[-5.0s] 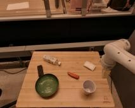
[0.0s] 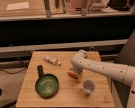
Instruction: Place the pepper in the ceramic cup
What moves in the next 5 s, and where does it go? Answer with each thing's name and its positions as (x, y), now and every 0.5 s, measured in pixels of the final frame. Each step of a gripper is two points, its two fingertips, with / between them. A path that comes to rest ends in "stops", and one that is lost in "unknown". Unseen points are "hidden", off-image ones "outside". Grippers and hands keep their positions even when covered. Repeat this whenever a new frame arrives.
robot's right gripper: (81, 79)/(71, 69) (80, 80)/(70, 71) (80, 80)/(69, 71) (78, 80)/(68, 72) (76, 79)/(68, 73) (73, 77)/(70, 75) (73, 75)/(72, 74) (75, 76)/(73, 75) (77, 78)/(69, 71) (79, 80)/(68, 70) (79, 81)/(70, 70)

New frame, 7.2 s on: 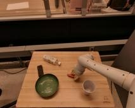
red pepper: (73, 76) (73, 77) (73, 77) (72, 76) (71, 74) (71, 74) (72, 73) (74, 74) (77, 76) (80, 78) (83, 82)
robot's right gripper: (75, 79)/(72, 74) (74, 76)/(74, 76) (73, 76)/(73, 75) (73, 75)/(73, 75) (73, 75)/(72, 74) (73, 74)/(72, 74) (74, 74)/(73, 73) (76, 75)/(75, 74) (79, 77)/(79, 76) (82, 80)/(81, 79) (85, 82)/(84, 81)

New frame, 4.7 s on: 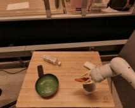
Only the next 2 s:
red pepper: (82, 80) (84, 83) (84, 84) (85, 84) (86, 84)
robot's right gripper: (83, 81)/(83, 80) (85, 84)/(85, 83) (85, 85)/(84, 84) (86, 86)/(85, 82) (89, 91)/(83, 78)

